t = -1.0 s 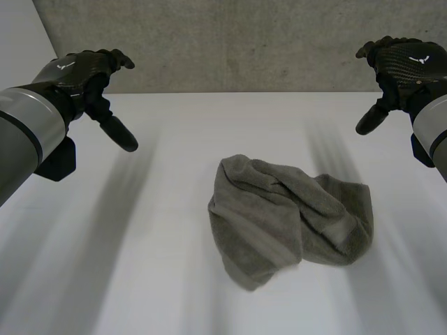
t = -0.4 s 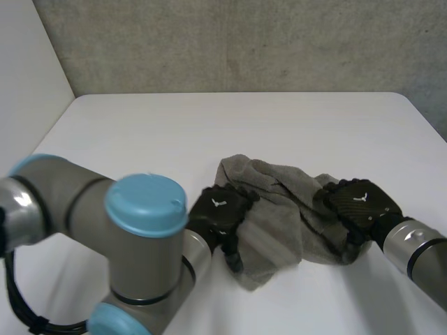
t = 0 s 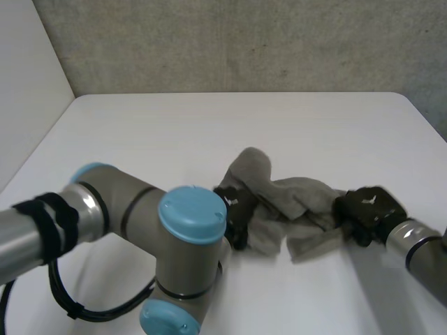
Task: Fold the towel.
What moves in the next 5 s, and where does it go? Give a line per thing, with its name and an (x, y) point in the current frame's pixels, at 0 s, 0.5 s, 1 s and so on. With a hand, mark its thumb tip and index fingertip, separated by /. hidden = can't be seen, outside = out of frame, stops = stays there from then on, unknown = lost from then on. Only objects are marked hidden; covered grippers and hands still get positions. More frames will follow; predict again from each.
grey towel: (283, 208) (265, 174) (246, 204) (246, 204) (247, 203) (253, 196) (251, 192) (248, 193) (246, 193) (244, 193) (248, 182)
left robot hand: (240, 247)/(253, 204) (148, 159)/(156, 122) (150, 208)/(144, 156) (166, 260)/(182, 197) (177, 294)/(208, 227) (168, 256)/(185, 212) (154, 225)/(162, 194) (141, 200)/(146, 177) (134, 204)/(140, 180) (128, 208)/(133, 183) (100, 158)/(104, 139)
right robot hand: (355, 236)/(337, 216) (383, 150)/(349, 133) (338, 191)/(322, 145) (324, 208)/(301, 173) (324, 208)/(300, 183) (371, 161)/(361, 139) (376, 169)/(366, 147) (375, 174)/(364, 153) (372, 178)/(362, 157) (369, 181)/(360, 161) (388, 141)/(378, 123)

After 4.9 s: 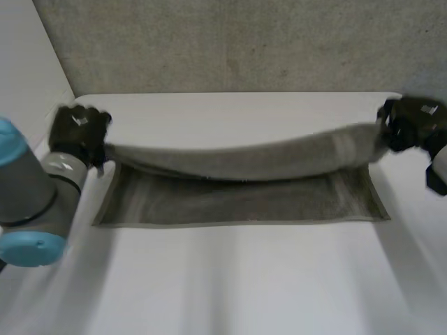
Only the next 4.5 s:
grey towel: (248, 181) (248, 186) (229, 86) (232, 151) (236, 181) (236, 184) (238, 184) (240, 183) (240, 177) (237, 155)
left robot hand: (101, 162)/(105, 142) (97, 142)/(103, 126) (81, 42)/(88, 29) (110, 156)/(117, 140) (120, 204)/(127, 188) (121, 208)/(127, 193) (121, 210)/(127, 195) (121, 211)/(127, 196) (113, 200)/(119, 186) (91, 156)/(98, 140)
right robot hand: (388, 141)/(380, 122) (388, 142)/(368, 124) (395, 46)/(383, 31) (373, 138)/(364, 125) (359, 210)/(348, 196) (355, 224)/(342, 209) (357, 226)/(344, 210) (359, 228)/(346, 210) (371, 211)/(356, 191) (410, 131)/(400, 116)

